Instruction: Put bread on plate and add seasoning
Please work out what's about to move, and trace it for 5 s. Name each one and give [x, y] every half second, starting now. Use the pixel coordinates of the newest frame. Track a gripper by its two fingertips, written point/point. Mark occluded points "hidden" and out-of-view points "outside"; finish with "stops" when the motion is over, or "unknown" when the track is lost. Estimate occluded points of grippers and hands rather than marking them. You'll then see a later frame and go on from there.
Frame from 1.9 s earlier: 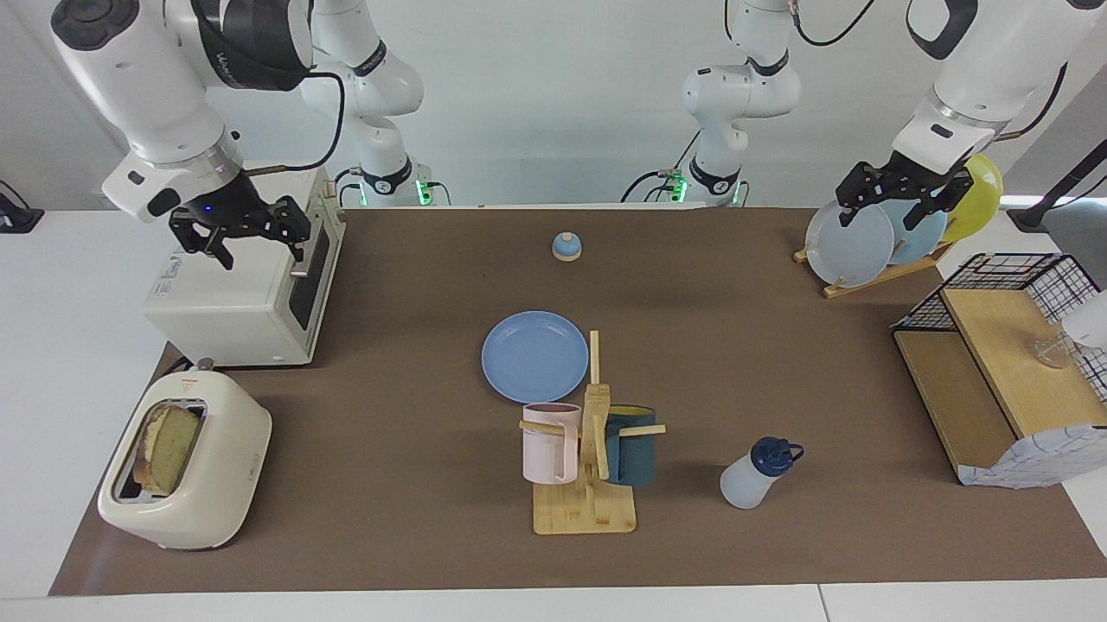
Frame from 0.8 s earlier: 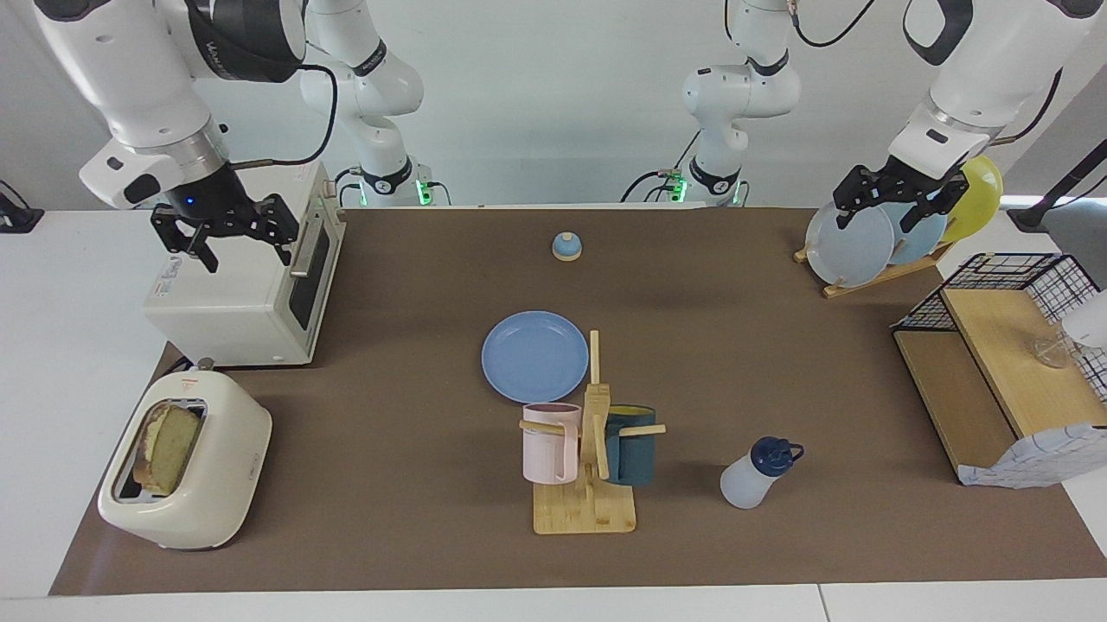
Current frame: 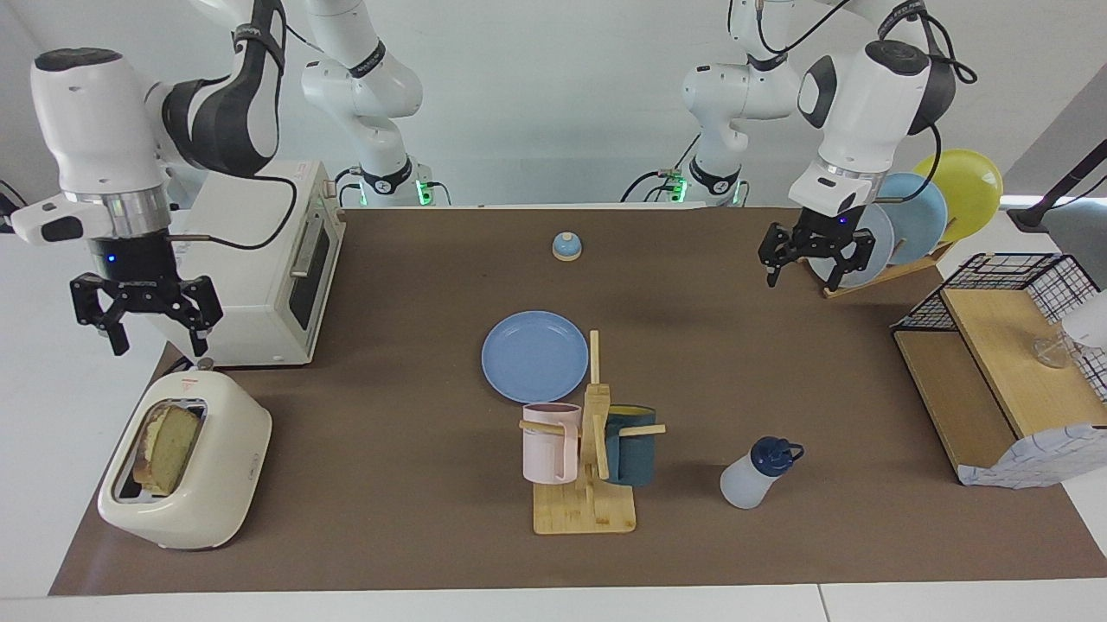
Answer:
slice of bread: [168, 453] [168, 453] [163, 453] [178, 424] [255, 360] [467, 322] [526, 321] [533, 326] [536, 332] stops
seasoning bottle with blue cap: [756, 473] [756, 473] [756, 473] [756, 473] [756, 473] [756, 473] [756, 473] [756, 473] [757, 474] [767, 475] [771, 432]
robot's left gripper: [775, 284]/[831, 288] [718, 357]/[768, 358] [699, 393]/[748, 394] [710, 421]/[759, 421] [718, 448]/[768, 445] [727, 469]/[778, 463] [730, 480]/[781, 474] [730, 482]/[781, 475] [733, 484]/[776, 478] [745, 487]/[773, 483] [764, 448]/[793, 447]
robot's right gripper: [125, 356]/[198, 357] [112, 414]/[185, 415] [134, 432]/[159, 432] [161, 386]/[168, 386] [276, 314]/[282, 312] [471, 291]/[476, 289] [514, 305]/[518, 304] [528, 309]/[532, 307] [529, 314]/[533, 313] [537, 322]/[540, 321] [529, 325]/[532, 324]

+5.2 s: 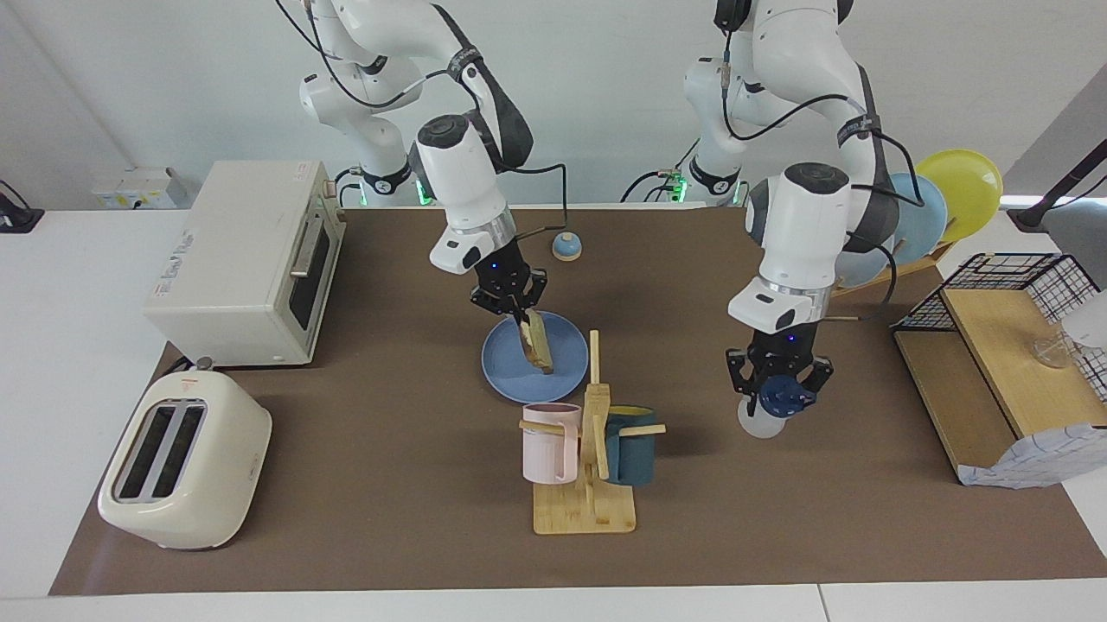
slice of bread: [536, 340] [518, 349] [507, 357] stops
seasoning bottle with blue cap: [771, 406] [726, 306] [675, 245] [642, 224] stops
robot's left gripper: [755, 416]/[785, 418] [712, 310]/[738, 321] [672, 244]/[687, 262] [639, 223]/[648, 241] stops
robot's right gripper: [523, 326]/[527, 325] [482, 337]/[508, 331] [471, 331]/[521, 318] [492, 248]/[542, 228] [529, 202]/[577, 190] [568, 203]/[604, 195] [585, 195]/[616, 188] [589, 196]/[611, 192] [598, 196]/[604, 195] [594, 199]/[599, 199] [580, 207]/[585, 207]

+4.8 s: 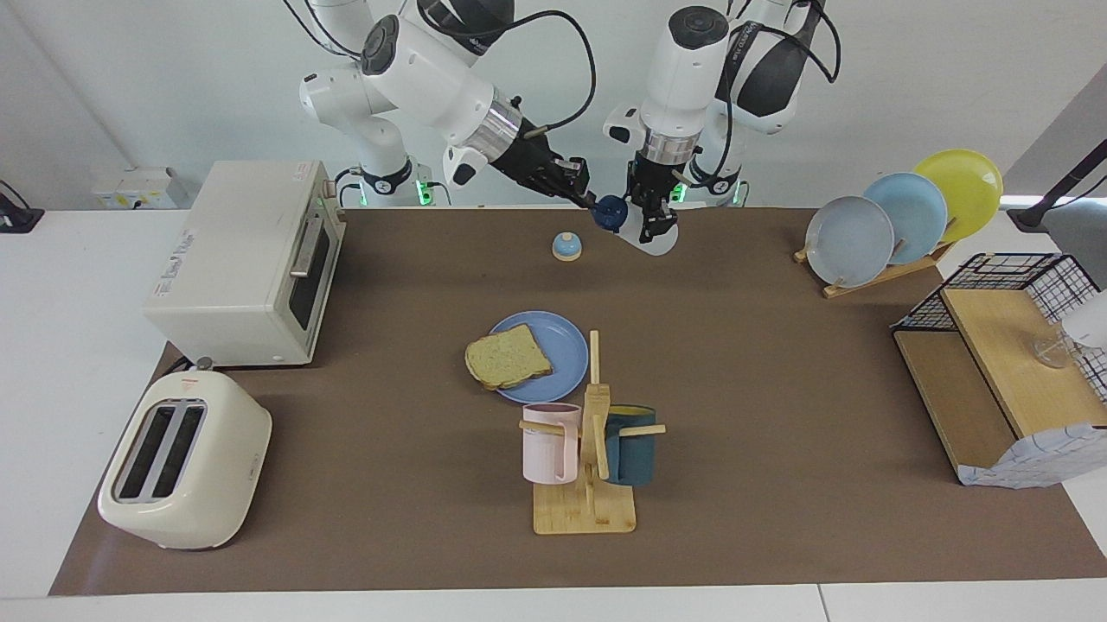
seasoning bottle with blue cap: [637, 225] [635, 223] [638, 225] [653, 229] [621, 249] [605, 275] [611, 289] [615, 306] [611, 321] [602, 321] [605, 332]
robot's left gripper: [636, 223]/[645, 241] [635, 222]/[644, 240] [637, 223]/[646, 240] [654, 226]/[664, 243] [627, 245]/[635, 263] [609, 272]/[614, 289] [624, 278]/[630, 295] [630, 301]/[632, 316] [624, 316]/[622, 330] [619, 319]/[616, 333] [612, 323]/[608, 337]
robot's right gripper: [587, 204]/[592, 203] [578, 209]/[581, 209] [537, 221]/[570, 217] [394, 231]/[449, 225] [298, 256]/[358, 256] [275, 257]/[336, 255] [256, 253]/[319, 250] [240, 252]/[303, 249] [226, 251]/[288, 250] stops

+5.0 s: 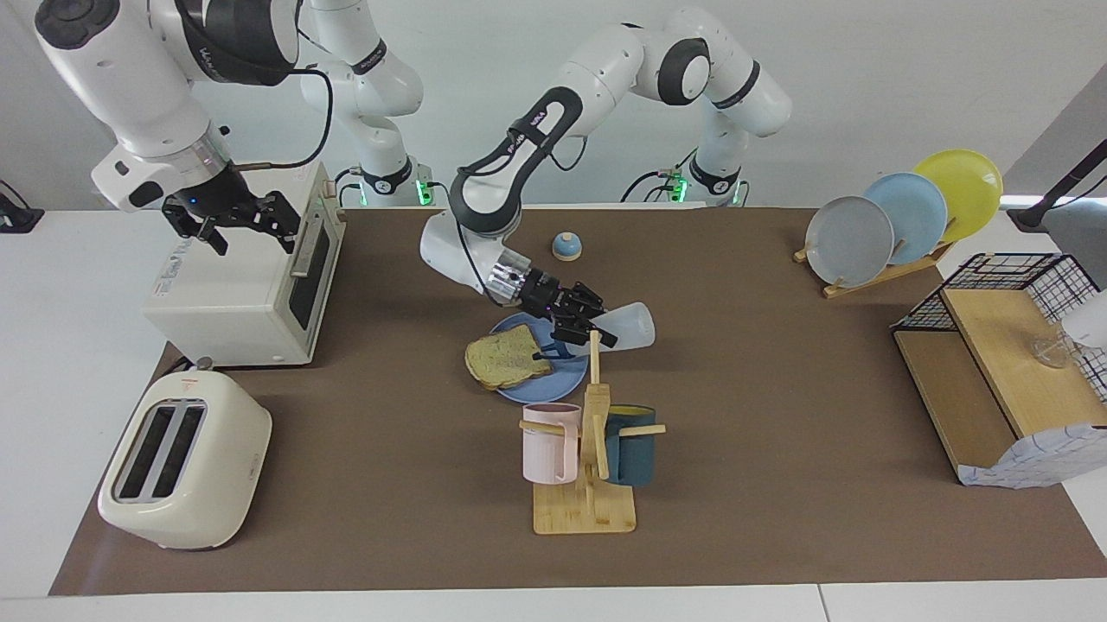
seasoning bottle with blue cap: [605, 333] [594, 326] [595, 327] [625, 349] [628, 346] [629, 328] [685, 328] [721, 335] [757, 360] [743, 396] [736, 404]
robot's left gripper: [618, 327]/[613, 342] [624, 333]/[620, 349] [606, 319]/[601, 333] [647, 348]/[645, 364] [604, 326]/[599, 341] [625, 321]/[627, 333] [688, 326]/[704, 337] [731, 341]/[753, 354] [750, 362]/[777, 374] [729, 404]/[757, 409] [718, 414]/[744, 416]

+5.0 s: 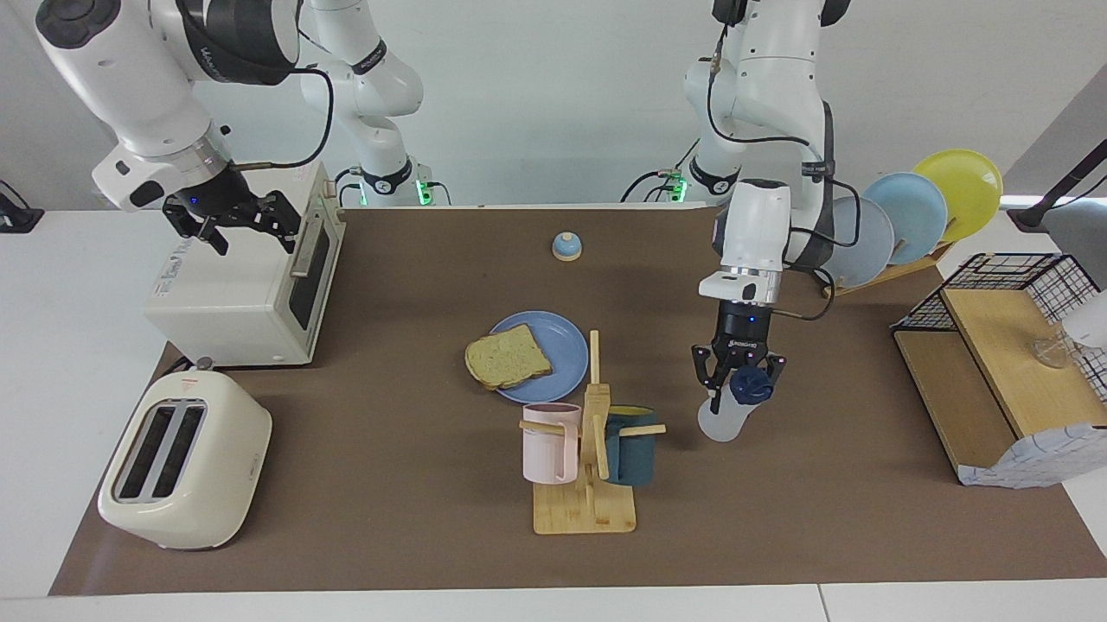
seasoning bottle with blue cap: [735, 404] [721, 421] [716, 428] stops
robot's left gripper: [717, 415]/[743, 418] [705, 433]/[730, 435] [701, 438]/[726, 441] [702, 438]/[725, 440] [687, 429]/[734, 434] [689, 405]/[739, 411] [657, 344]/[707, 352] [686, 270]/[743, 275] [790, 232]/[851, 240] [809, 229]/[870, 237] [807, 229]/[869, 236]

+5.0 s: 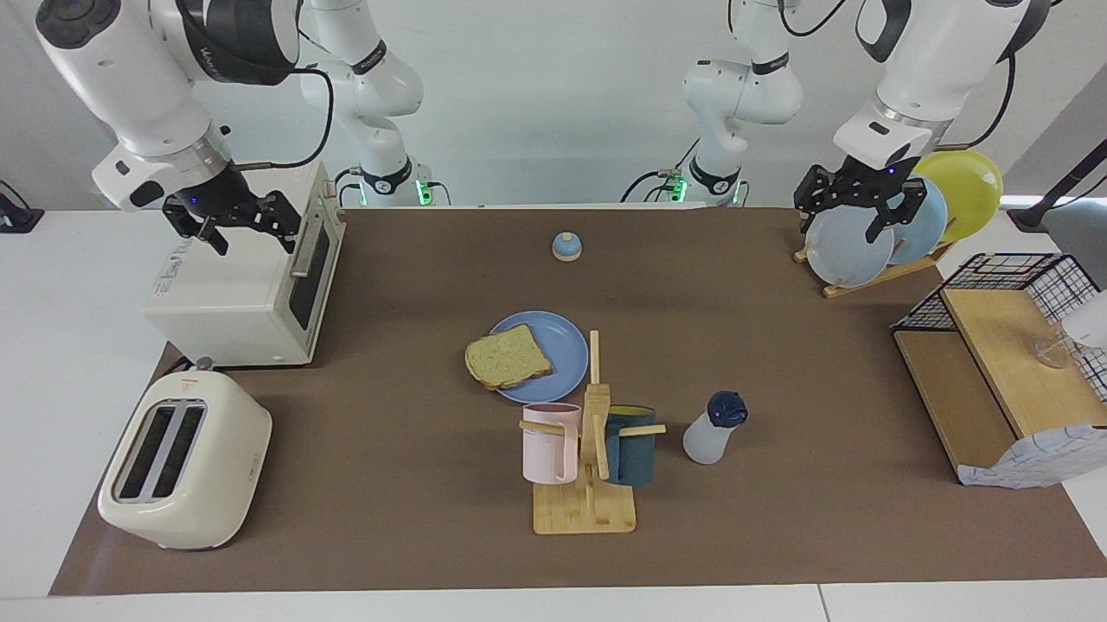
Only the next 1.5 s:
robot's left gripper: [808, 229]/[869, 236] [822, 229]/[884, 233] [836, 208]/[899, 212] [837, 222]/[897, 226]

